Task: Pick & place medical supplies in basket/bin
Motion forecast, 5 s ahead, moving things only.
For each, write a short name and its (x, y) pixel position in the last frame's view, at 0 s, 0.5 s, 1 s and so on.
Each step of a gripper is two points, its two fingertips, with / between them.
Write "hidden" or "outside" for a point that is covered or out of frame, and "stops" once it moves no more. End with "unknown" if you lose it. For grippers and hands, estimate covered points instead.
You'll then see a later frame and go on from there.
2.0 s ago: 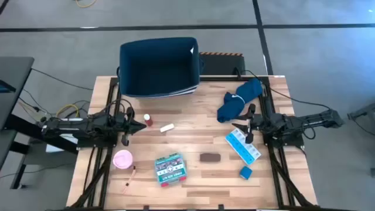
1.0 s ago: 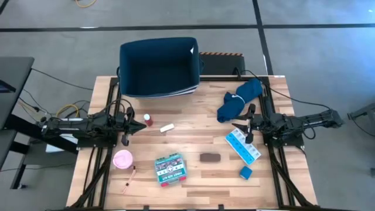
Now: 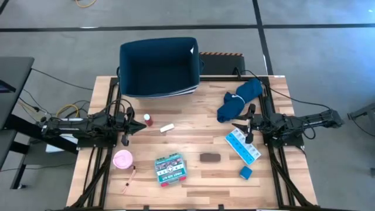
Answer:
robot's left gripper: (146, 126)/(146, 126) (146, 126)/(146, 126) (145, 121)/(145, 121) (143, 108)/(143, 108) (146, 117)/(146, 117) (145, 116)/(145, 116) (145, 114)/(145, 118) (149, 115)/(150, 119) (149, 117)/(151, 122) (147, 115)/(149, 120) (147, 115)/(150, 119)
robot's right gripper: (232, 124)/(232, 118) (232, 124)/(232, 118) (232, 124)/(232, 118) (232, 124)/(232, 118) (232, 124)/(232, 118) (232, 121)/(233, 116) (236, 113)/(237, 108) (236, 108)/(237, 103) (230, 114)/(232, 106) (228, 115)/(229, 108) (228, 115)/(229, 108)

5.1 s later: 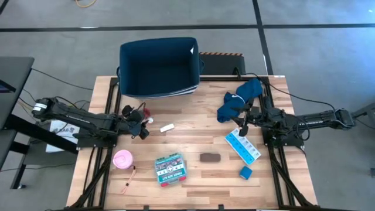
red bottle with white cap: (148, 115) (153, 113) (158, 113) (164, 114) (167, 114) (167, 114) (168, 113) (172, 114) (174, 98) (169, 70) (168, 76)
robot's left gripper: (147, 116)/(150, 120) (145, 114)/(149, 117) (157, 115)/(161, 118) (165, 114)/(166, 118) (163, 114)/(164, 119) (161, 112)/(163, 118) (164, 114)/(167, 120) (166, 116)/(168, 120) (180, 111)/(181, 116) (164, 62)/(167, 66) (166, 75)/(168, 79)

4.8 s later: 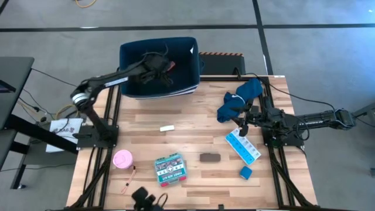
red bottle with white cap: (168, 68) (169, 88) (169, 89) stops
brown bandage roll: (210, 158) (210, 158) (210, 158) (210, 158) (210, 156) (210, 155) (210, 154) (205, 144) (192, 82) (183, 71) (176, 75)
robot's left gripper: (164, 70)/(166, 73) (167, 79)/(170, 84) (172, 59)/(176, 65) (179, 72)/(182, 79) (175, 95)/(178, 103) (174, 117)/(177, 125) (171, 131)/(173, 140) (160, 149)/(164, 156) (160, 137)/(165, 143) (159, 128)/(164, 134) (158, 128)/(163, 134)
robot's right gripper: (227, 115)/(229, 109) (227, 116)/(229, 110) (229, 114)/(230, 107) (220, 132)/(219, 123) (209, 162)/(208, 153) (208, 160)/(208, 151) (209, 158)/(209, 150) (206, 150)/(205, 145) (192, 76)/(195, 69) (170, 68)/(172, 64) (168, 80)/(170, 73)

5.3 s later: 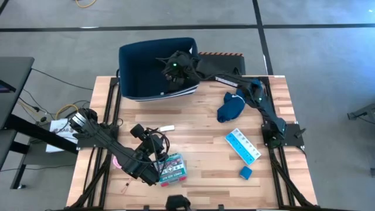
blue bandage roll: (246, 172) (246, 172) (246, 172) (246, 172) (246, 172) (246, 172) (246, 171) (241, 165) (214, 142) (189, 94) (176, 66)
robot's left gripper: (158, 128)/(163, 134) (158, 128)/(163, 134) (156, 135)/(162, 141) (156, 136)/(161, 142) (156, 136)/(161, 142) (156, 136)/(161, 142) (156, 136)/(161, 142) (156, 136)/(162, 142) (157, 138)/(163, 145) (158, 140)/(163, 147) (160, 134)/(165, 141)
robot's right gripper: (170, 75)/(172, 67) (198, 86)/(202, 76) (229, 164)/(227, 152) (249, 175)/(250, 165) (255, 179)/(252, 170) (251, 180)/(245, 171) (249, 174)/(242, 168) (246, 171)/(242, 166) (216, 152)/(215, 148) (177, 94)/(178, 88) (170, 64)/(173, 59)

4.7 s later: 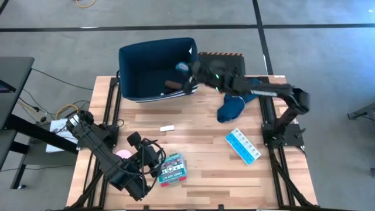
blue bandage roll: (183, 68) (172, 64) hidden hidden hidden (186, 83) stops
white gauze roll: (167, 128) (167, 128) (167, 128) (167, 128) (167, 128) (167, 128) hidden hidden hidden hidden (175, 76)
robot's left gripper: (158, 140)/(162, 147) (161, 131)/(166, 138) (160, 131)/(166, 137) (160, 132)/(165, 139) (158, 135)/(164, 141) (162, 139)/(167, 146) (175, 130)/(178, 136) (169, 122)/(171, 128) (168, 124)/(169, 130) (178, 132)/(178, 133) (172, 77)/(173, 78)
robot's right gripper: (177, 69)/(180, 65) (169, 69)/(171, 65) (171, 77)/(173, 72) (166, 73)/(169, 65) (188, 66)/(192, 56) (219, 112)/(221, 101) (217, 121)/(218, 109) stops

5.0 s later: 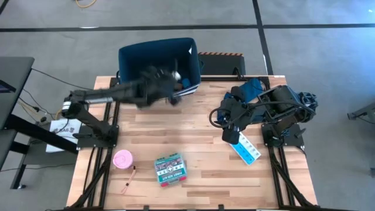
white gauze roll: (175, 76) (168, 82) (161, 88) (156, 91) stops
robot's left gripper: (172, 77)/(173, 78) (154, 74)/(156, 75) (151, 77)/(156, 80) (156, 66)/(161, 69) (161, 96)/(164, 102) (172, 166)/(172, 171) (178, 177)/(178, 181) (180, 183)/(180, 187) (177, 183)/(177, 187) (176, 183)/(176, 187) (179, 183)/(179, 187)

